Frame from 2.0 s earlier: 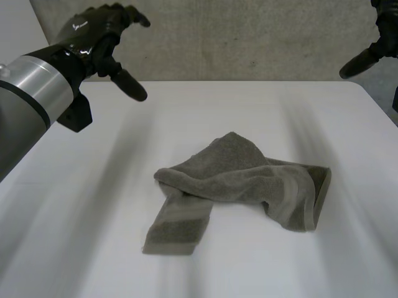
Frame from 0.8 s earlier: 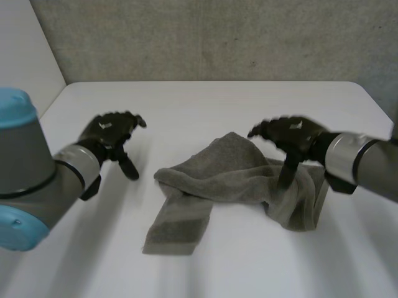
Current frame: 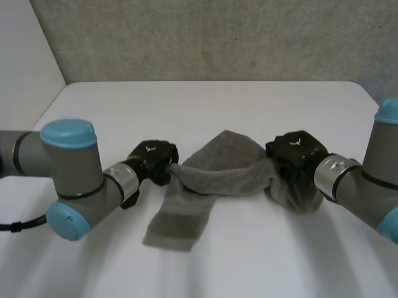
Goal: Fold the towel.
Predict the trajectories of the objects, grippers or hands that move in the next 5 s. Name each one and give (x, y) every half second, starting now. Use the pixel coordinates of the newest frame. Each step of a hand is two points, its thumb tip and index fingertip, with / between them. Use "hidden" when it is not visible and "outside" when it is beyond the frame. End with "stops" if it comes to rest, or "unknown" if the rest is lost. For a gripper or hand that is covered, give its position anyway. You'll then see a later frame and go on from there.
grey towel: (228, 183) (209, 29) (218, 138) (221, 177) (218, 178) (215, 186) (215, 189) (215, 189) (215, 191) stops
left robot hand: (168, 176)/(175, 163) outside (170, 204)/(190, 178) (153, 205)/(174, 168) (137, 206)/(151, 178) (127, 207)/(140, 191) (121, 212)/(136, 195) (118, 216)/(133, 196) (112, 216)/(125, 197) (105, 216)/(118, 197) (104, 216)/(116, 198)
right robot hand: (279, 170)/(269, 155) outside (307, 189)/(270, 139) (308, 195)/(278, 146) (311, 199)/(295, 173) (320, 198)/(304, 174) (325, 204)/(301, 170) (324, 203)/(301, 171) (323, 208)/(301, 180) (322, 212)/(301, 189) (319, 212)/(298, 189)

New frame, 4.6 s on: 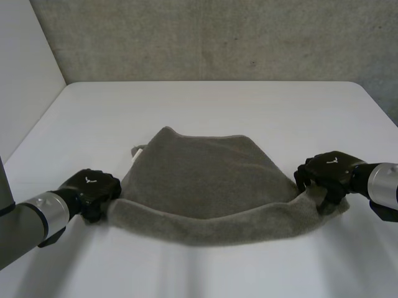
grey towel: (216, 192) (216, 192) (216, 192) (208, 175) (221, 115) (211, 121) (208, 137) (205, 153) (203, 161) (202, 166) (201, 167)
left robot hand: (104, 215)/(116, 197) (104, 216)/(116, 198) (104, 217)/(116, 199) (88, 170)/(96, 155) (118, 93)/(126, 71) (116, 135)/(124, 120) (110, 144)/(117, 130) (104, 152)/(110, 140) (98, 169)/(110, 143) (93, 193)/(116, 142) (90, 212)/(112, 166)
right robot hand: (322, 213)/(301, 190) (319, 212)/(297, 189) (317, 212)/(293, 189) (307, 173)/(293, 163) (306, 39)/(292, 22) (291, 133)/(277, 115) (295, 151)/(283, 135) (299, 169)/(289, 155) (306, 176)/(291, 153) (313, 176)/(292, 137) (315, 182)/(292, 144)

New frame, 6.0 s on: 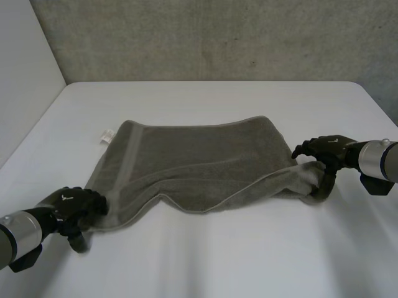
grey towel: (199, 169) (199, 169) (199, 169) (199, 170) (200, 173) (200, 174) (200, 175) (201, 174) (204, 164) (207, 149) (208, 128)
left robot hand: (83, 250)/(104, 212) (85, 215)/(93, 202) (76, 195)/(82, 183) (72, 189)/(77, 179) (72, 185)/(76, 175) (71, 181)/(76, 172) (68, 179)/(72, 169) (68, 170)/(73, 161) (80, 143)/(86, 133) (80, 116)/(87, 105) (60, 92)/(66, 78)
right robot hand: (319, 196)/(293, 157) (319, 191)/(297, 158) (316, 188)/(294, 156) (317, 198)/(296, 172) (321, 202)/(299, 173) (316, 206)/(294, 177) (321, 213)/(302, 193) (317, 205)/(303, 195) (316, 157)/(305, 148) (324, 122)/(314, 112) (344, 105)/(334, 93)

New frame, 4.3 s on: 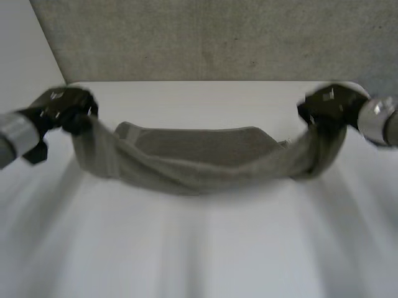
grey towel: (206, 158) (207, 136) (208, 115) (215, 118) (210, 96) (206, 98) (206, 129) (206, 161) (205, 165) stops
left robot hand: (88, 126)/(95, 115) (68, 102)/(74, 89) (49, 78)/(54, 62) (77, 65)/(81, 53) (94, 55)/(98, 43) (93, 68)/(98, 56) (90, 98)/(95, 86) (88, 127)/(93, 116) (84, 137)/(91, 106) (83, 153)/(95, 120) (86, 174)/(101, 148)
right robot hand: (316, 129)/(306, 120) (336, 112)/(326, 101) (355, 95)/(346, 82) (343, 55)/(334, 38) (323, 60)/(314, 39) (315, 90)/(306, 69) (314, 113)/(305, 95) (313, 137)/(303, 122) (321, 132)/(305, 87) (321, 146)/(305, 96) (315, 173)/(305, 133)

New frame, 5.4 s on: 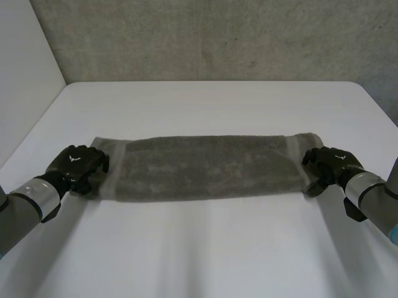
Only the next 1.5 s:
grey towel: (204, 167) (210, 168) (285, 173) (257, 165)
left robot hand: (88, 191)/(106, 171) (89, 192)/(103, 173) (90, 198)/(100, 173) (83, 149)/(94, 92)
right robot hand: (310, 194)/(304, 163) (329, 177)/(326, 161) outside (274, 107)/(266, 90)

